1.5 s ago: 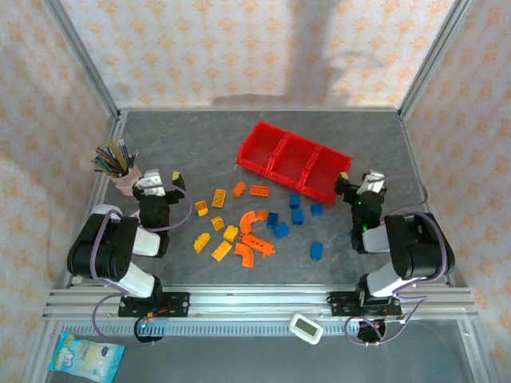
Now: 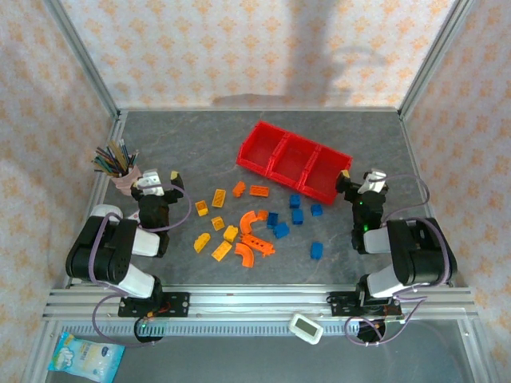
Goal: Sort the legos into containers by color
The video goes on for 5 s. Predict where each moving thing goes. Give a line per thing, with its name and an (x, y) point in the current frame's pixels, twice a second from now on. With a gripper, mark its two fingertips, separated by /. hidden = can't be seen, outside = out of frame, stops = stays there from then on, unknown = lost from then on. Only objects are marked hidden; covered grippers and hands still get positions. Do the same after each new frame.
robot's left gripper: (143, 179)/(171, 172) (135, 164)/(164, 155) (140, 175)/(163, 161) (176, 183)/(198, 175) (204, 194)/(227, 190) (209, 196)/(232, 191) (208, 195)/(231, 190) (206, 189)/(229, 182) (198, 178)/(223, 169) (196, 172)/(220, 163) (199, 168)/(223, 160)
robot's right gripper: (347, 172)/(374, 179) (357, 158)/(383, 169) (347, 168)/(368, 183) (312, 173)/(337, 183) (288, 191)/(313, 194) (287, 197)/(305, 198) (290, 197)/(299, 197) (283, 185)/(289, 185) (263, 145)/(269, 145) (262, 130)/(271, 130) (260, 132)/(274, 132)

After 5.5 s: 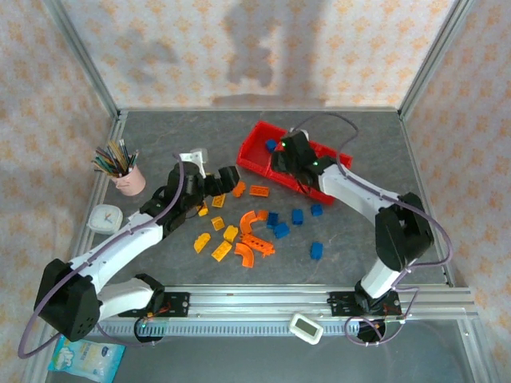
blue lego brick: (297, 216) (297, 216) (297, 216) hidden hidden hidden hidden hidden (263, 140) stops
robot's left gripper: (210, 174)/(234, 169) (220, 197)/(243, 195) (220, 200)/(243, 196) (219, 200)/(242, 195) (217, 198)/(241, 194) (206, 186)/(231, 181) (202, 181)/(227, 175) (204, 181)/(229, 175) (206, 180)/(230, 175) (219, 198)/(242, 195) (229, 203)/(251, 199)
robot's right gripper: (277, 159)/(296, 160) (290, 194)/(311, 196) (291, 206)/(308, 208) (293, 213)/(303, 213) (288, 196)/(296, 197) (261, 157)/(269, 157) (254, 139)/(262, 140) (252, 140)/(267, 140) (268, 155)/(287, 157) (290, 183)/(312, 187) (304, 204)/(326, 209)

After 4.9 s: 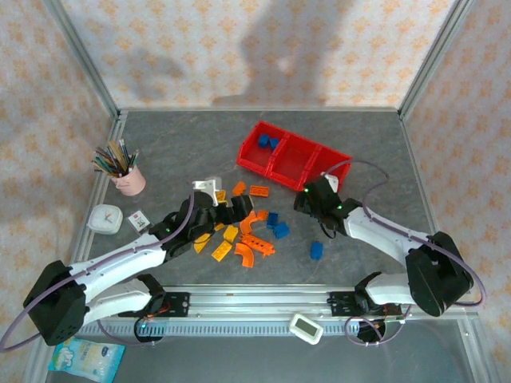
robot's left gripper: (227, 202)/(249, 199) (230, 204)/(252, 200) (228, 203)/(251, 198) (228, 202)/(250, 198) (226, 202)/(249, 197) (212, 188)/(236, 182) (202, 182)/(227, 175) (204, 180)/(228, 172) (208, 180)/(230, 174) (218, 197)/(240, 193) (215, 203)/(237, 197)
robot's right gripper: (302, 200)/(325, 206) (305, 210)/(326, 214) (305, 208)/(320, 210) (308, 208)/(318, 208) (305, 206)/(312, 207) (276, 176)/(283, 177) (264, 144)/(271, 145) (259, 137)/(272, 137) (267, 158)/(283, 158) (272, 198)/(291, 198) (272, 222)/(292, 221)

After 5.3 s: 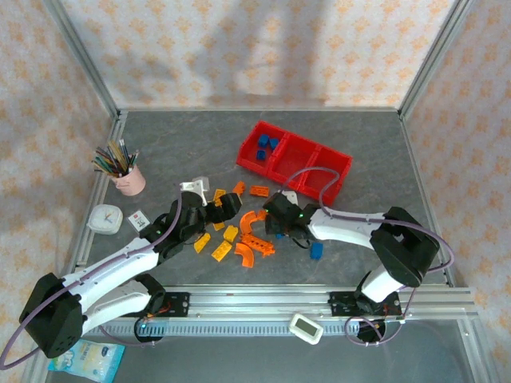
blue lego brick: (281, 230) (282, 231) (282, 232) hidden hidden hidden hidden hidden (257, 146) stops
robot's left gripper: (215, 202)/(237, 197) (215, 202)/(237, 197) (215, 202)/(237, 197) (215, 202)/(237, 196) (215, 203)/(237, 197) (215, 202)/(237, 197) (213, 191)/(236, 186) (204, 178)/(228, 171) (205, 177)/(228, 170) (211, 180)/(234, 175) (214, 199)/(237, 194)
robot's right gripper: (272, 224)/(292, 222) (275, 227)/(292, 225) (275, 229)/(290, 227) (274, 230)/(289, 228) (275, 232)/(289, 231) (279, 231)/(289, 230) (272, 184)/(283, 184) (258, 141)/(269, 141) (254, 136)/(271, 136) (261, 164)/(282, 163) (263, 203)/(285, 202)

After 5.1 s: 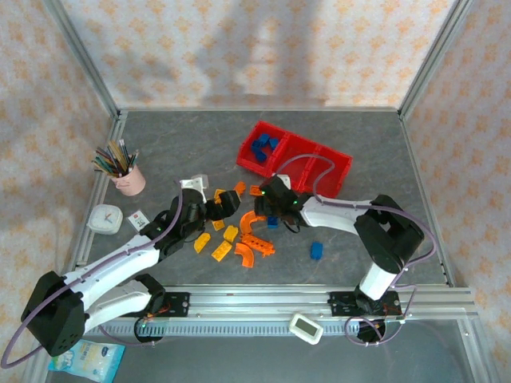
blue lego brick: (272, 220) (275, 222) (278, 223) hidden hidden hidden hidden (265, 148) hidden (266, 148) (266, 148)
robot's left gripper: (213, 200)/(236, 194) (210, 200)/(233, 194) (210, 200)/(233, 194) (210, 201)/(233, 195) (210, 201)/(233, 195) (211, 197)/(234, 191) (208, 181)/(231, 174) (207, 178)/(231, 171) (212, 179)/(235, 174) (229, 205)/(251, 203) (233, 212)/(255, 210)
robot's right gripper: (261, 204)/(283, 204) (267, 211)/(286, 212) (275, 215)/(295, 217) (272, 220)/(290, 220) (277, 221)/(287, 221) (270, 202)/(276, 202) (265, 145)/(271, 145) (258, 138)/(272, 139) (262, 160)/(283, 161) (296, 207)/(320, 212) (306, 239)/(329, 244)

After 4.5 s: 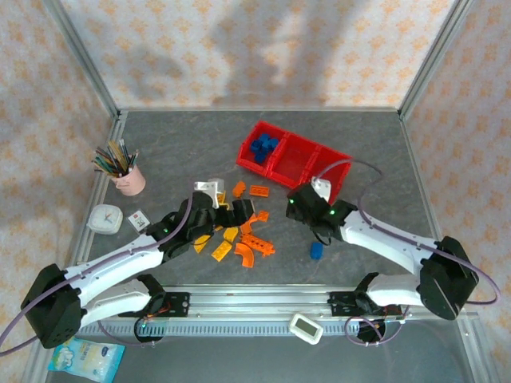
blue lego brick: (316, 251) (316, 251) hidden hidden hidden hidden hidden hidden (261, 135) stops
robot's left gripper: (229, 205)/(251, 203) (233, 212)/(255, 210) (231, 211)/(254, 208) (228, 209)/(250, 206) (211, 195)/(235, 190) (209, 182)/(233, 177) (212, 175)/(236, 170) (204, 185)/(227, 180) (195, 198)/(217, 191) (193, 202)/(215, 195) (190, 202)/(214, 194)
robot's right gripper: (295, 206)/(320, 211) (306, 238)/(329, 244) (307, 243)/(321, 246) (306, 238)/(313, 239) (280, 181)/(288, 182) (262, 140)/(268, 141) (256, 130)/(269, 131) (254, 154)/(272, 154) (255, 188)/(276, 185) (256, 198)/(278, 195) (251, 187)/(270, 184)

